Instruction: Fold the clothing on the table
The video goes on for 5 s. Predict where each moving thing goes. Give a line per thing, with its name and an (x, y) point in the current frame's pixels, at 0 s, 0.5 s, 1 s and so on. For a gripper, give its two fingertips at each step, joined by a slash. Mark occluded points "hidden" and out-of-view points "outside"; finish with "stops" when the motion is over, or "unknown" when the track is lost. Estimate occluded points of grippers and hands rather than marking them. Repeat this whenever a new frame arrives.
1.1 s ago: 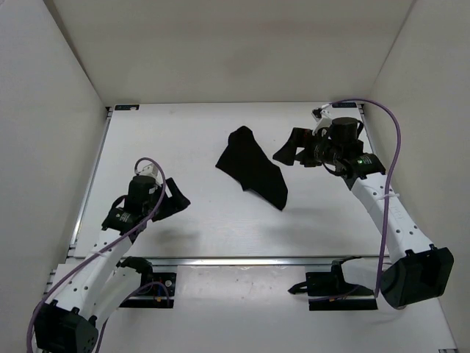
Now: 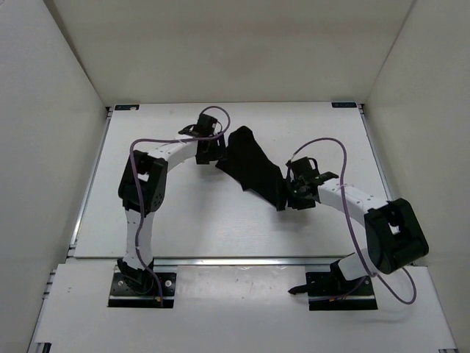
black cloth garment: (253, 167) (249, 164) (246, 167) (253, 183) (249, 156) (249, 154) (250, 172) (249, 181) (248, 179) (248, 172) (247, 144)
robot's left gripper: (209, 161)/(226, 158) (222, 159)/(222, 159) (206, 140)/(206, 140) (203, 164)/(203, 164) (212, 122)/(212, 122) (206, 116)/(206, 116) (200, 143)/(200, 143) (197, 154)/(207, 144) (200, 216)/(211, 210) (213, 211)/(214, 210) (211, 91)/(211, 91)
robot's right gripper: (279, 209)/(296, 208) (279, 202)/(279, 202) (287, 171)/(287, 171) (296, 161)/(296, 161) (291, 126)/(291, 126) (293, 131)/(293, 131) (299, 145)/(299, 145) (287, 140)/(300, 141) (287, 207)/(296, 209) (280, 213)/(282, 214) (273, 103)/(273, 103)

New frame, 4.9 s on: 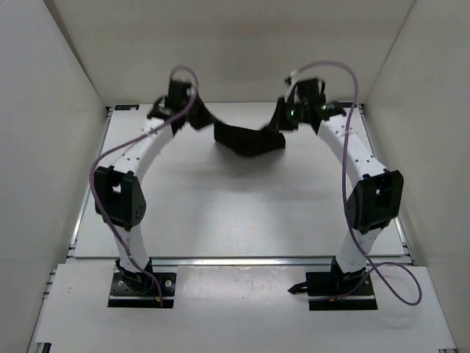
black cloth garment: (249, 140) (240, 165) (243, 203) (245, 207) (245, 199) (245, 191) (245, 188) (257, 192) (255, 193) (244, 192) (240, 193)
robot's left gripper: (218, 119)/(218, 119) (205, 173)/(205, 173) (204, 232)/(204, 232) (204, 225)/(204, 225) (210, 170)/(210, 169) (193, 167)/(202, 155) (202, 186)/(206, 183) (216, 201)/(216, 201) (227, 202)/(227, 202) stops
robot's right gripper: (268, 129)/(268, 129) (278, 181)/(278, 181) (285, 229)/(285, 229) (285, 228)/(285, 228) (285, 186)/(286, 187) (284, 173)/(296, 178) (280, 198)/(287, 200) (295, 199)/(295, 199) (281, 181)/(281, 181) (238, 181)/(238, 181) (228, 198)/(228, 198)

